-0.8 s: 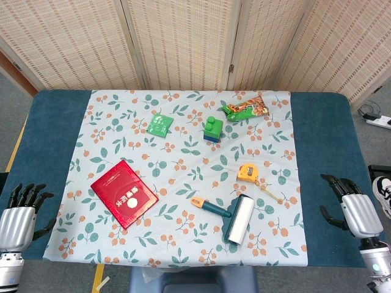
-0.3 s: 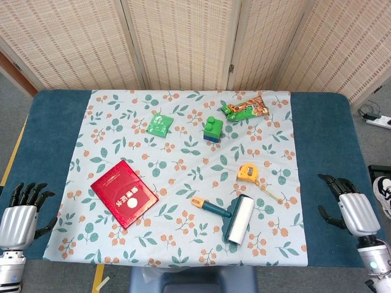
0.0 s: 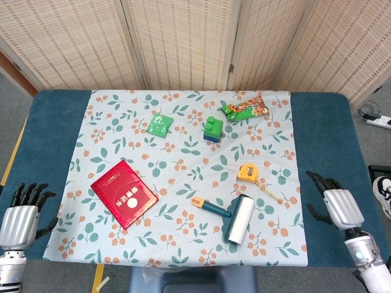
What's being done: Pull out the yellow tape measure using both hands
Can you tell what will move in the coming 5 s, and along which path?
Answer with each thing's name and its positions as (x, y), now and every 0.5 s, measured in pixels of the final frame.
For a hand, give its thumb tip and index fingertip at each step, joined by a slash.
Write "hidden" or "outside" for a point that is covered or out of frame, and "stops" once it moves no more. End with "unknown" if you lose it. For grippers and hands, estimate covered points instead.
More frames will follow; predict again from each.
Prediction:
yellow tape measure: (248, 173) (248, 173) (248, 173) (248, 173) (247, 171) (239, 167) (208, 163) (177, 161) (171, 162) stops
left robot hand: (57, 219)/(56, 195) (57, 220)/(54, 196) (55, 221)/(53, 197) (54, 221)/(52, 197) (58, 217)/(56, 192) (74, 205)/(72, 180) (116, 179)/(115, 150) (146, 173)/(144, 136) (161, 174)/(160, 138) (165, 173)/(164, 137) (165, 171)/(165, 136)
right robot hand: (309, 205)/(307, 172) (275, 190)/(270, 160) (256, 183)/(250, 156) (252, 182)/(246, 157) (250, 180)/(245, 157) (242, 177)/(238, 155) (210, 173)/(207, 150) (180, 173)/(177, 147) (173, 173)/(171, 147) stops

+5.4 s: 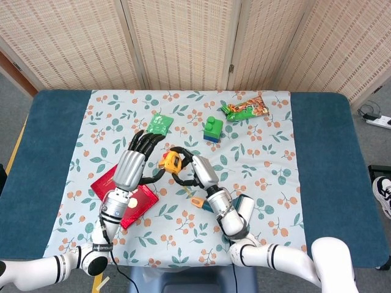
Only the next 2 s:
yellow tape measure: (171, 162) (172, 162) (173, 162) (177, 161) (198, 163)
left robot hand: (164, 170)/(164, 137) (156, 162)/(162, 138) (155, 161)/(160, 155) (150, 157)/(154, 154) (133, 151)/(138, 148)
right robot hand: (173, 174)/(171, 148) (174, 173)/(172, 148) (175, 173)/(172, 148) (180, 172)/(178, 147) (201, 174)/(199, 150)

